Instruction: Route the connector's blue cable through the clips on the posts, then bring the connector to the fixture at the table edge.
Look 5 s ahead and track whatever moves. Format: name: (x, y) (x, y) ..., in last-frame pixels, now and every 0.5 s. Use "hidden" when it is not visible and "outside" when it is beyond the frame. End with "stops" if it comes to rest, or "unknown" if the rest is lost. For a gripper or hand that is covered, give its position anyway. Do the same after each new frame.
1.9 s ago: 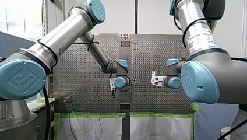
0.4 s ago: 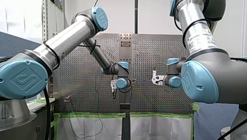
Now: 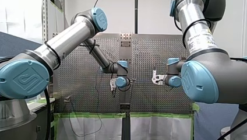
robot's left gripper: (127, 82) (128, 81) (128, 82) (128, 82) (130, 81) (130, 81) (132, 80) (132, 80) (133, 81) (133, 80) (128, 74)

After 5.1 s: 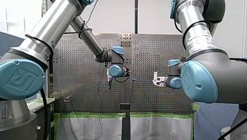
blue cable with connector: (103, 96) (103, 96) (103, 96) (103, 96) (103, 96) (103, 96) (103, 96) (104, 95) (105, 92) (109, 88) (113, 87)
robot's left gripper: (127, 73) (124, 66) (122, 60) (116, 60) (113, 68) (108, 76) (104, 79) stops
robot's right gripper: (161, 80) (161, 81) (161, 81) (161, 81) (161, 81) (161, 81) (161, 81) (164, 78) (167, 68) (173, 56) (184, 58)

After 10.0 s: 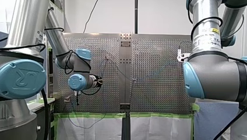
blue cable with connector: (115, 86) (115, 86) (115, 86) (115, 86) (115, 86) (115, 86) (115, 86) (113, 92) (109, 93) stops
robot's right gripper: (183, 59) (183, 59) (183, 59) (183, 59) (183, 58) (184, 59) (186, 59) (190, 59) (190, 60) (187, 61) (177, 57)

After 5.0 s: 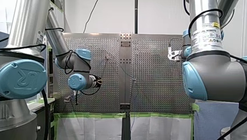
robot's left gripper: (100, 82) (104, 77) (100, 77) stops
robot's right gripper: (177, 57) (170, 62) (163, 69) (161, 71) stops

